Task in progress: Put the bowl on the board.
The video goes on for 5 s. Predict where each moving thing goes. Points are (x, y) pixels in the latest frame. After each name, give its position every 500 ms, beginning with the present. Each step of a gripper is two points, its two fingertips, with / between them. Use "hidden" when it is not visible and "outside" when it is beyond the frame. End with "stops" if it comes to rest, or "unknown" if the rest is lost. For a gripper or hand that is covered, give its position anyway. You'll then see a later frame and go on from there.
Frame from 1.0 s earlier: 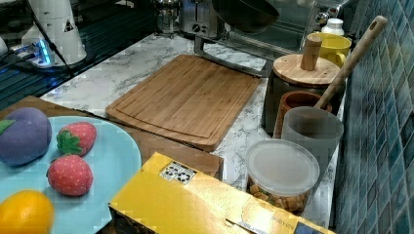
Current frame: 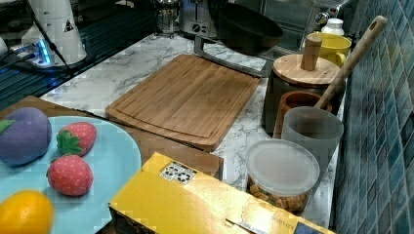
black bowl: (248, 28) (217, 48) (187, 67) (178, 80) (175, 89) (171, 96) stops
black robot gripper: (213, 21)/(217, 19) (184, 38)/(189, 36) (155, 55)/(160, 54) (147, 70)/(152, 69) (144, 74)/(157, 74) (140, 74)/(161, 76) (142, 68)/(163, 74) (146, 67)/(166, 73) (149, 67)/(169, 72) stops

